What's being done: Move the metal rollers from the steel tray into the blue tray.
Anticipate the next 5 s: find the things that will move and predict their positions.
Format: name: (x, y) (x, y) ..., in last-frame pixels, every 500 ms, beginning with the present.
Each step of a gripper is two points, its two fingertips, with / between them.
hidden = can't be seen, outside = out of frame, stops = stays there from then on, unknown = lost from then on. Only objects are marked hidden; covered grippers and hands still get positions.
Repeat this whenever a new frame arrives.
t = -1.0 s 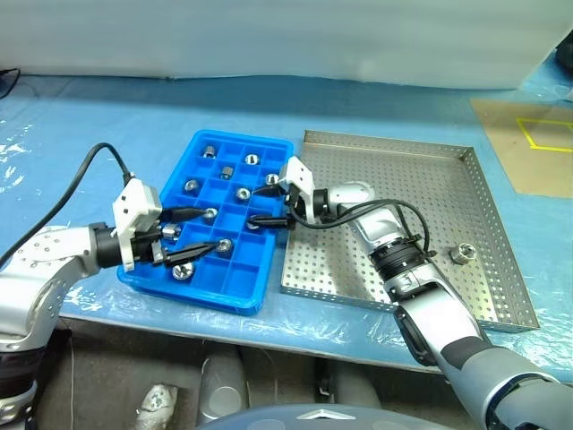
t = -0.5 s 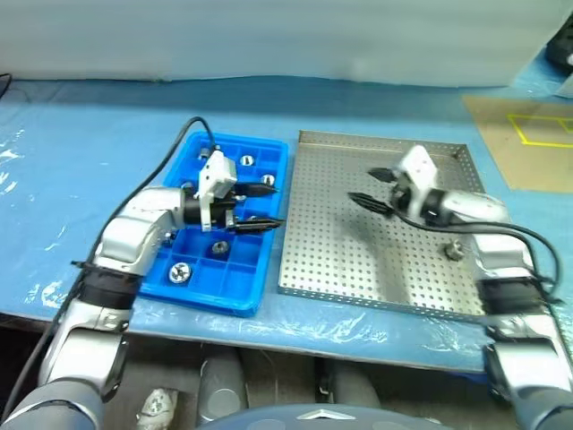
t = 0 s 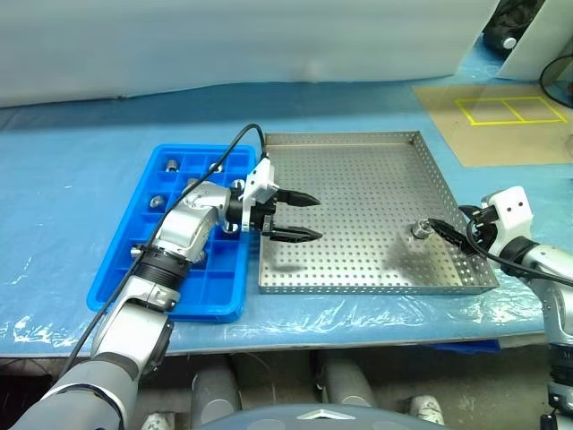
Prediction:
metal roller: (422, 229) (421, 233) (419, 236) (407, 229) (378, 207) (315, 203) (258, 235) (251, 262) (253, 271) (248, 276) (232, 281)
left gripper: (321, 202)/(323, 236) (314, 204)/(316, 237) (307, 206)/(310, 238) (296, 205)/(299, 237) (274, 201)/(278, 233) (232, 215)/(239, 248) (206, 253)/(213, 291) (201, 256)/(210, 297) (215, 230)/(224, 267) (240, 200)/(252, 231) (268, 191)/(276, 220)
right gripper: (427, 219)/(457, 208) (417, 230)/(443, 218) (408, 240)/(428, 227) (392, 234)/(408, 223) (364, 214)/(377, 203) (305, 214)/(314, 199) (254, 249)/(255, 229) (249, 271)/(248, 248) (261, 244)/(260, 215) (306, 202)/(317, 176) (348, 200)/(370, 179)

